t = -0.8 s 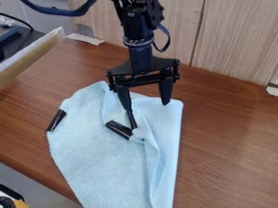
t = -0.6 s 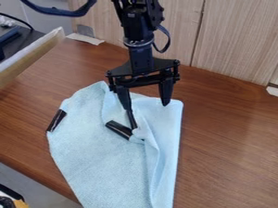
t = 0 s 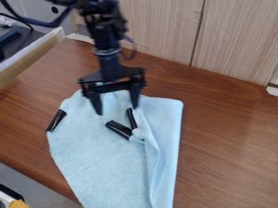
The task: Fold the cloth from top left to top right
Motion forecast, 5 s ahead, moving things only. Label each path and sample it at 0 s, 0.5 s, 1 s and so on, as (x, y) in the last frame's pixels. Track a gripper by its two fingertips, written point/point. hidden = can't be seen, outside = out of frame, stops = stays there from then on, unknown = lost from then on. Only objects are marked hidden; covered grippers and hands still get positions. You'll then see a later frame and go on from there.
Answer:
light blue cloth with black tape: (118, 145) (118, 145) (118, 145) (118, 145) (119, 145) (123, 146) (130, 150) (136, 155) (138, 155) (136, 156) (134, 156)
black robot gripper: (100, 115)/(135, 109) (68, 111)/(101, 104) (46, 114)/(79, 107) (49, 117)/(68, 113) (58, 116)/(66, 114) (72, 116)/(76, 115) (96, 116)/(101, 115) (126, 118)/(131, 117) (143, 121)/(151, 122) (140, 124)/(156, 126) (138, 127)/(162, 129)

